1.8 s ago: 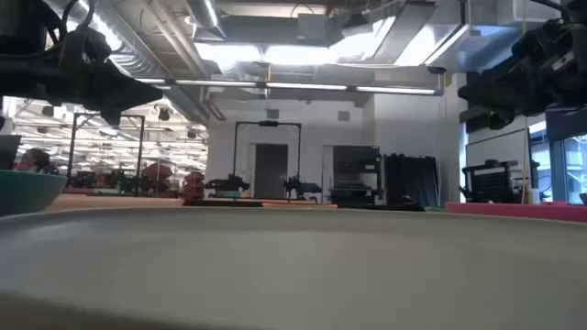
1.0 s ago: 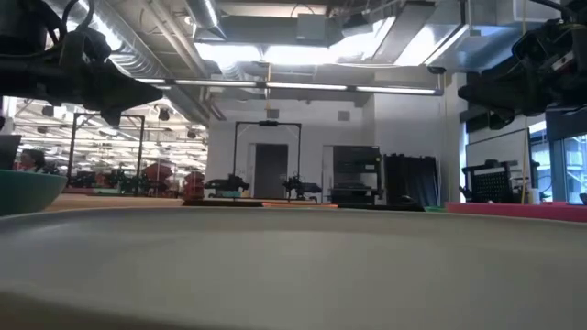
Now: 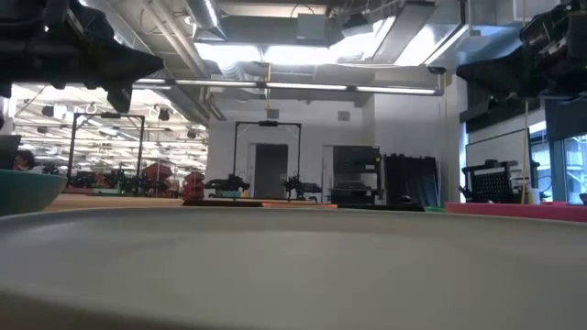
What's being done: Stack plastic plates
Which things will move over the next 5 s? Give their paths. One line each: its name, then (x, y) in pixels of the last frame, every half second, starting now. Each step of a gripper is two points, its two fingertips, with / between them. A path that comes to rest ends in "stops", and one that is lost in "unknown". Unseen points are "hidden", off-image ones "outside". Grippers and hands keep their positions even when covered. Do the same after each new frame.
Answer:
dark green plate: (20, 192) (20, 192) (20, 192) (20, 192) (20, 192) (20, 192) (26, 183) (33, 172) (40, 160) (138, 159) (259, 160)
robot's left gripper: (165, 64)/(165, 64) (177, 48)/(177, 48) (175, 42)/(175, 42) outside (158, 75)/(136, 54) (73, 147)/(42, 139) (50, 191)/(13, 192) (24, 198)/(13, 198) (18, 163)/(16, 163) (145, 78)/(145, 76) (248, 93)/(248, 91)
robot's right gripper: (461, 63)/(461, 63) (457, 64)/(457, 64) (437, 57)/(437, 57) (410, 34)/(410, 34) (428, 13)/(428, 13) (426, 34)/(426, 34) (422, 38)/(422, 38) (420, 40)/(420, 40) (418, 42)/(418, 42) (418, 40)/(418, 40) (418, 37)/(418, 37)

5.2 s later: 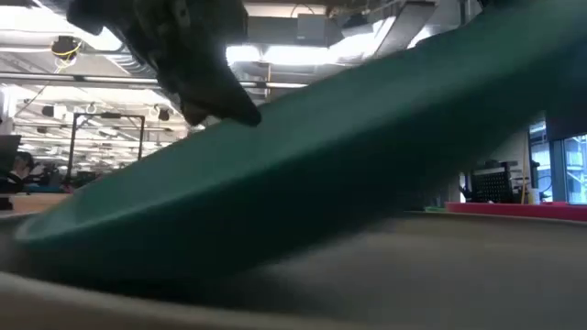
dark green plate: (307, 160) (284, 204) (291, 195) stops
robot's left gripper: (257, 121)/(257, 120) (264, 149)/(264, 147) (267, 150)/(268, 144) (264, 89)/(261, 84) (237, 61)/(233, 54) (231, 58)/(226, 47) (222, 47)/(216, 34) (216, 41)/(210, 26) (216, 41)/(209, 26) (216, 42)/(209, 26) (219, 45)/(213, 31)
robot's right gripper: (418, 37)/(418, 37) (414, 44)/(414, 44) (413, 49)/(413, 49) (405, 45)/(405, 45) (396, 87)/(396, 87) (467, 83)/(467, 83) outside/(559, 157) (552, 207)/(534, 196) (546, 216)/(540, 211) (536, 205)/(535, 205) (498, 116)/(498, 116)

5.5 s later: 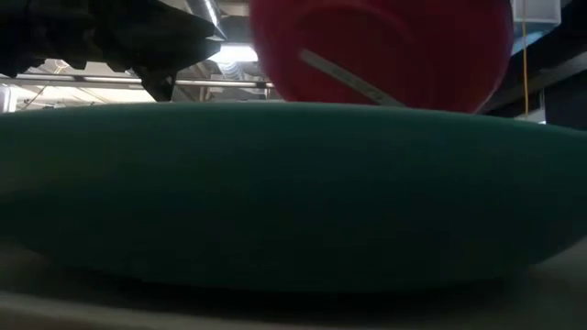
pink plate: (381, 48) (353, 67) (336, 78) hidden (333, 120) (323, 125) hidden hidden hidden hidden hidden
robot's left gripper: (219, 45)/(213, 31) (219, 45)/(213, 31) (219, 46)/(213, 32) (219, 45)/(213, 31) (217, 53)/(211, 40) (217, 54)/(211, 41) stops
robot's right gripper: outside (440, 34)/(438, 35) (466, 53)/(450, 62) outside/(489, 48) outside outside outside outside outside outside (511, 65)/(511, 65)

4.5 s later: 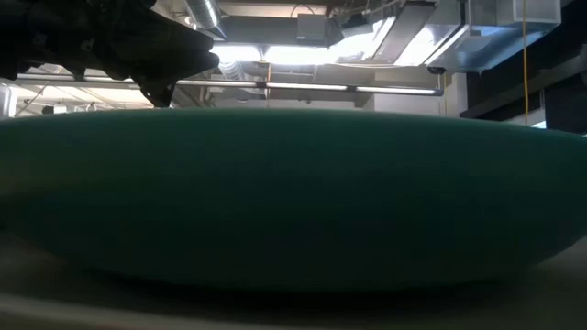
black plate: hidden (509, 32) (445, 48) (367, 57) (312, 72) (289, 96) (271, 115) hidden hidden hidden hidden
robot's left gripper: (218, 58)/(212, 45) (218, 58)/(212, 45) (218, 58)/(212, 45) (218, 58)/(212, 45) (217, 58)/(212, 46) (218, 58)/(212, 46) (216, 56)/(209, 43) (216, 57)/(210, 43) (221, 49)/(215, 38) (196, 122)/(188, 116) (122, 151)/(115, 150)
robot's right gripper: outside (511, 65)/(511, 65) (420, 82)/(420, 82) (366, 99)/(366, 100) (339, 127)/(339, 127) (347, 142)/(347, 142) (347, 142)/(348, 148) (345, 140)/(348, 151) (407, 56)/(399, 66) (556, 36)/(524, 53) (526, 45)/(505, 55)

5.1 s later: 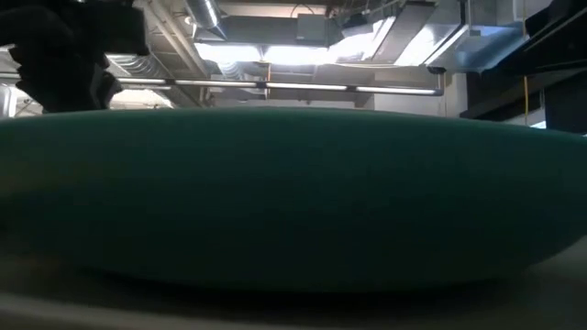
orange plate: hidden hidden hidden hidden hidden (207, 58) (252, 42) (271, 57) (264, 73) hidden hidden
robot's left gripper: (113, 151)/(107, 151) (94, 186)/(88, 187) (90, 212)/(84, 215) (91, 214)/(91, 214) (127, 135)/(126, 135) outside outside outside (162, 34)/(152, 28) (189, 51)/(151, 26) (215, 35)/(196, 17)
robot's right gripper: (526, 45)/(505, 56) (522, 45)/(502, 55) (520, 45)/(501, 55) (516, 49)/(498, 57) (511, 48)/(495, 56) (505, 49)/(491, 56) (506, 55)/(492, 61) (507, 67)/(493, 73) (504, 83)/(492, 87) stops

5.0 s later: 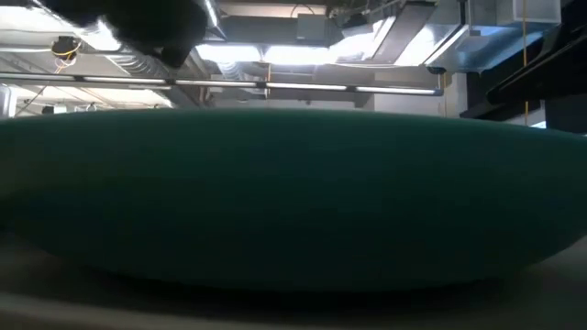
robot's left gripper: (203, 34)/(178, 14) (268, 114)/(272, 108) (266, 172)/(279, 169) (260, 211)/(273, 210) (267, 213)/(275, 213) (270, 212)/(273, 213) (274, 209)/(274, 209) (273, 180)/(273, 180) (269, 108)/(269, 108) (264, 74)/(264, 73) (278, 83)/(278, 82)

